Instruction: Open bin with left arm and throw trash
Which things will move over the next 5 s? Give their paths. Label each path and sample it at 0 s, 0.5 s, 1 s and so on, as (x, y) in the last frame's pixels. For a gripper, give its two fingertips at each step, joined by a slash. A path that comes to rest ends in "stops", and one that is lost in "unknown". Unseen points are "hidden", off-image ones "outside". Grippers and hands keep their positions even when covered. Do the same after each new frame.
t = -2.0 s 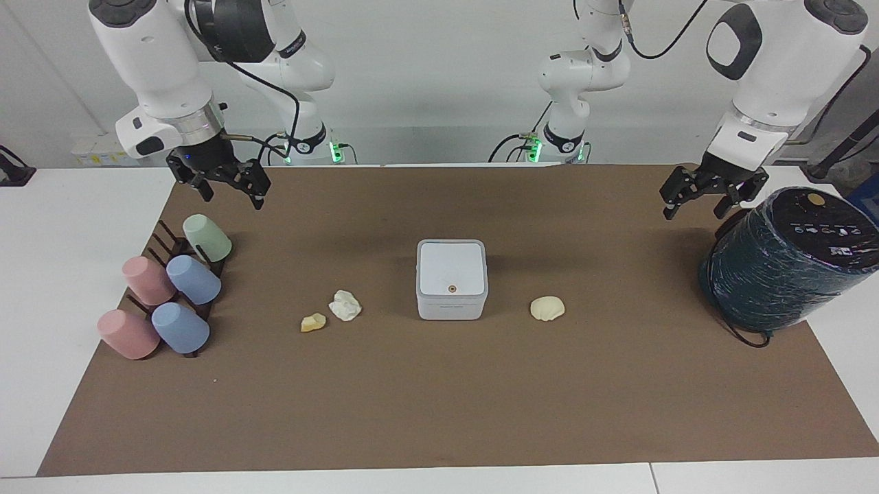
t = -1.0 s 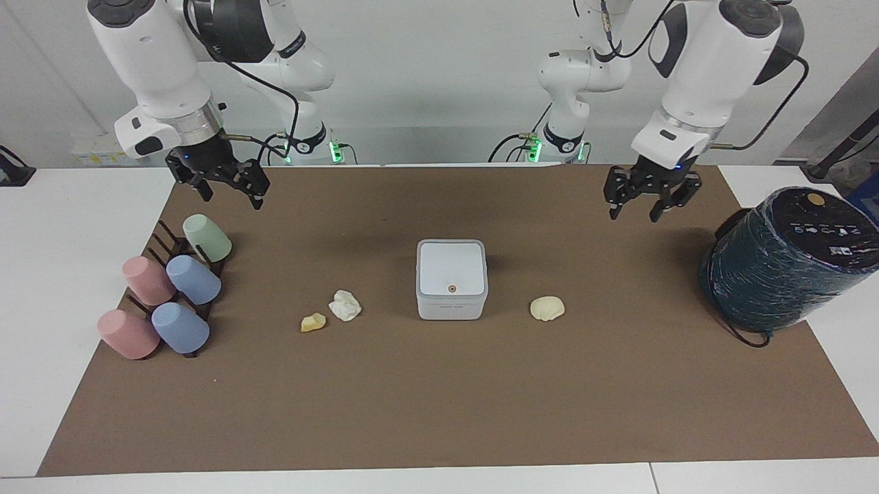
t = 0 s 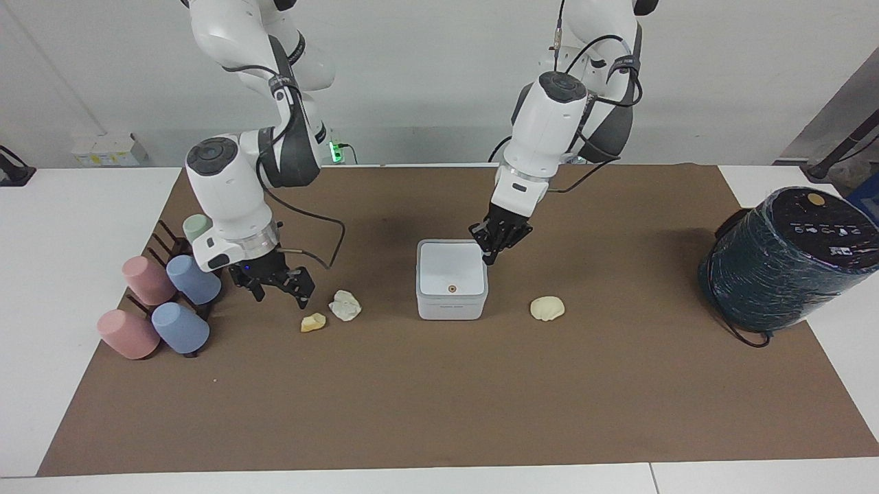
small yellow paper wad: (313, 322) (313, 322) (312, 324) (316, 326) (335, 323) (365, 315) (402, 296) (437, 267) (430, 283) hidden hidden
robot's left gripper: (486, 266)/(487, 266) (465, 283)/(465, 283) (455, 292)/(456, 292) (455, 291)/(455, 291) (459, 281)/(459, 281) (514, 260)/(514, 260) (560, 274)/(563, 273) (561, 291)/(586, 286) (547, 315)/(574, 310) (547, 316)/(560, 313) (548, 313)/(553, 312)
robot's right gripper: (270, 305)/(308, 311) (295, 312)/(330, 316) (309, 322)/(325, 322) (314, 324)/(317, 324) (340, 320)/(343, 320) (370, 311)/(373, 312) (428, 278)/(430, 278) (446, 260)/(454, 263) (427, 256)/(463, 267) (396, 274)/(433, 282) (343, 308)/(381, 309)

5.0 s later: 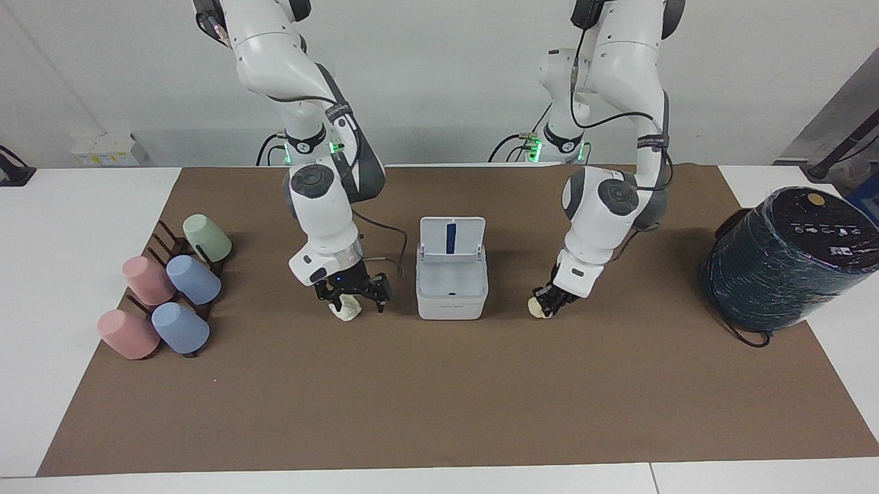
white crumpled paper wad: (345, 306) (344, 306) (341, 306) (339, 307) (352, 298) (425, 272) (457, 283) stops
round cream paper wad: (541, 306) (512, 290) (452, 268) (453, 277) stops
robot's left gripper: (547, 313)/(552, 312) (520, 295)/(524, 294) (458, 272)/(466, 270) (461, 271)/(490, 262) (595, 266)/(627, 260) (685, 220)/(728, 217) (674, 209)/(723, 207) (661, 218)/(709, 217) stops
robot's right gripper: (345, 308)/(383, 309) (326, 304)/(360, 302) (342, 305)/(345, 305) (341, 306)/(343, 306) (355, 296)/(356, 296) (424, 271)/(426, 271) (442, 259)/(459, 262) (432, 245)/(465, 251) (436, 223)/(465, 226) (391, 215)/(428, 217) (311, 230)/(358, 234)

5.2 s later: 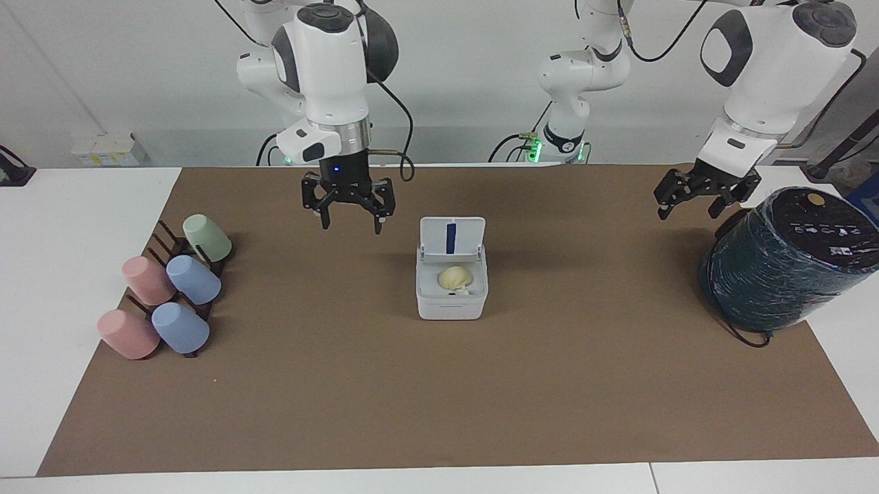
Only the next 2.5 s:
robot's right gripper: (285, 226)/(332, 231) (245, 212)/(292, 217) (229, 213)/(276, 219) (220, 213)/(267, 219) (216, 207)/(262, 214) (213, 199)/(259, 206)

